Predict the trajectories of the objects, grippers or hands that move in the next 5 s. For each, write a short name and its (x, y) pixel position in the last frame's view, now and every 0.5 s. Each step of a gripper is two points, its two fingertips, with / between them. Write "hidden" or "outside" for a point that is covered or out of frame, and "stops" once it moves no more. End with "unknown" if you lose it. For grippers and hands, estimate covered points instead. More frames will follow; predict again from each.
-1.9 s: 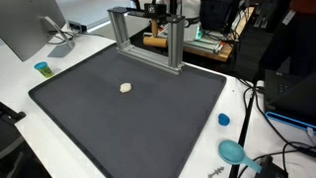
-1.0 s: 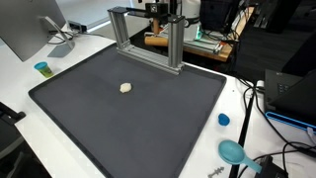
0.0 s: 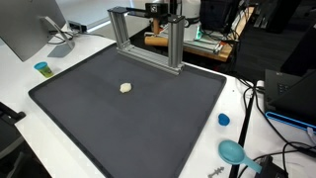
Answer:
gripper: outside outside outside outside outside outside outside outside (147, 2)/(167, 3) outside/(164, 0) (144, 5)/(164, 6)

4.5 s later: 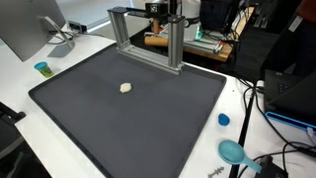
gripper: outside/(164, 0) (144, 5)/(164, 7) (144, 7)/(164, 8) (147, 6)/(162, 7) (149, 6)/(161, 6) outside/(165, 1) (154, 2)/(164, 4) (155, 3)/(171, 5) (153, 6)/(169, 7) (154, 6)/(168, 6) (150, 1)/(163, 3)

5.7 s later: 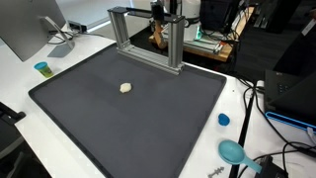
gripper: outside outside outside outside outside outside outside/(155, 3) outside/(156, 3) outside/(157, 5) stops

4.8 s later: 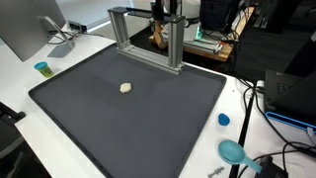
wooden roller with black grip block: (159, 25) (159, 25) (159, 25) (159, 25) (159, 25) (158, 25) (155, 23) (153, 20) (150, 21) (145, 25) (139, 27)
gripper: outside/(157, 5) (154, 2)/(157, 9) (154, 2)/(157, 9) (155, 4)/(157, 8) (156, 5)/(158, 8) (155, 5)/(158, 7) (149, 2)/(151, 3) outside outside (136, 2)/(140, 1) (132, 3)/(134, 2)

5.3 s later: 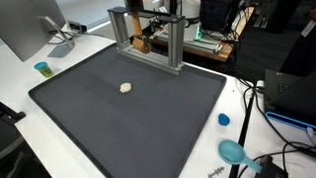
wooden roller with black grip block: (138, 26) (129, 40) (119, 54) (120, 60) (123, 64) (128, 68) (128, 71) (126, 74) (122, 76) (118, 76) (112, 68)
gripper: (131, 2)/outside (124, 4)/(126, 3) (120, 32)/(124, 35) (116, 35)/(119, 39) (121, 43)/(124, 48) (126, 48)/(129, 53) (126, 49)/(128, 54) (124, 54)/(127, 59) (121, 56)/(123, 62) (115, 57)/(117, 62) (98, 41)/(98, 46)

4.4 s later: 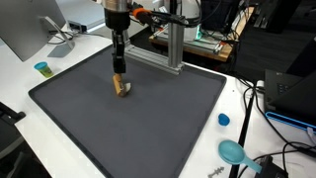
wooden roller with black grip block: (119, 77) (113, 70) (110, 65) (121, 72) (123, 73) (125, 70) (118, 61) (110, 45) (111, 59) (111, 62) (112, 60)
gripper: (117, 57)/(119, 63) (100, 45)/(100, 50) (108, 43)/(111, 48) (118, 55)/(122, 60) (120, 54)/(125, 60) (123, 53)/(128, 58) (116, 45)/(121, 49) (103, 21)/(112, 24) (105, 43)/(117, 47) (106, 46)/(118, 49) (105, 44)/(117, 44)

